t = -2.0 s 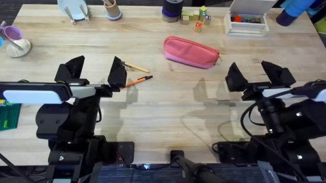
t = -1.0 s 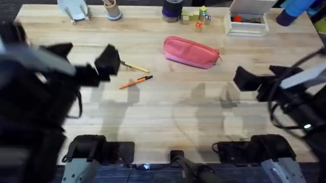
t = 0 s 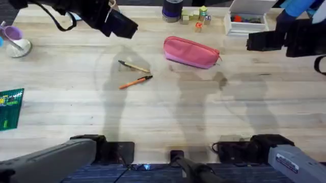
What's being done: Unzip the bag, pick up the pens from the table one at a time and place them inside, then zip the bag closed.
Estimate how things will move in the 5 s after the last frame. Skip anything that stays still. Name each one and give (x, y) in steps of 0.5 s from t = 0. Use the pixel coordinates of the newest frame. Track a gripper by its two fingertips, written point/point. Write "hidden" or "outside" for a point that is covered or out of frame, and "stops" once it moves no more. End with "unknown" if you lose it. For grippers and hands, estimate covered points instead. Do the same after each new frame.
robot's left gripper: (112, 8)/(134, 26) (127, 7)/(139, 37) (134, 4)/(143, 36) (145, 9)/(152, 34) (157, 22)/(161, 43) (168, 33)/(171, 52) (175, 35)/(176, 54) (176, 45)/(176, 45) stops

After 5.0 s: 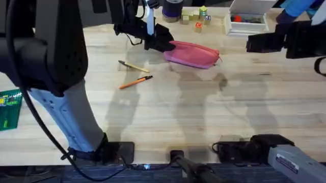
robot's right gripper: (251, 43)/(284, 41) (251, 43)/(284, 41) (251, 43)/(284, 41) (251, 43)/(284, 41) (251, 43)/(284, 41) (250, 36)/(282, 34) (225, 51)/(247, 42) (221, 56)/(241, 48) (223, 46)/(245, 48) (218, 47)/(235, 57) (216, 49)/(231, 63)

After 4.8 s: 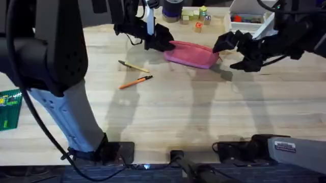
robot's right gripper: (216, 51)/(231, 64) (216, 47)/(231, 62) (215, 47)/(229, 61) (213, 45)/(226, 60) (210, 43)/(222, 59) (207, 44)/(218, 58) (209, 45)/(215, 53) (210, 46)/(214, 52) (216, 46)/(216, 46) stops

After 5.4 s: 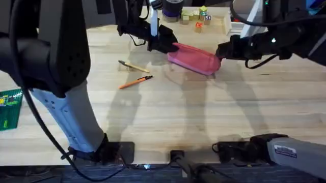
pink zippered pencil bag: (195, 58) (192, 58) (191, 57) (193, 58) (193, 58) (192, 58) (192, 56) (192, 50) (196, 45) (202, 41) (203, 41)
robot's right gripper: (220, 53)/(220, 53) (217, 51)/(217, 51) (215, 49)/(215, 49) (221, 46)/(221, 46) (220, 52)/(220, 52) (218, 53)/(218, 53) (218, 47)/(218, 47) (214, 38)/(214, 38) (218, 14)/(218, 14) (223, 14)/(223, 14) (226, 13)/(226, 13)

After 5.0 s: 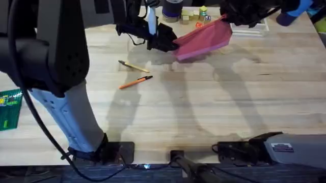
pink zippered pencil bag: (203, 41) (204, 41) (204, 41) (198, 48) (194, 52) stops
robot's right gripper: (226, 13)/(226, 13) (229, 12)/(229, 12) (230, 11)/(230, 11) outside outside outside/(264, 0) (226, 5)/(254, 14) (214, 17)/(239, 23) (209, 27)/(233, 33) (205, 38)/(227, 43) (204, 37)/(225, 40)

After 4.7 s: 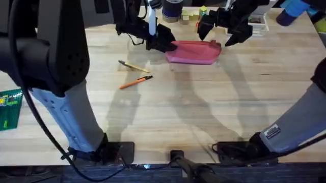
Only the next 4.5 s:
robot's right gripper: (204, 37)/(226, 42) (204, 38)/(225, 40) (202, 41)/(219, 42) (208, 43)/(215, 43) (211, 43)/(215, 43) (214, 42)/(214, 42) (214, 34)/(214, 34) (214, 37)/(214, 37) (214, 34)/(214, 34) (214, 32)/(214, 32)

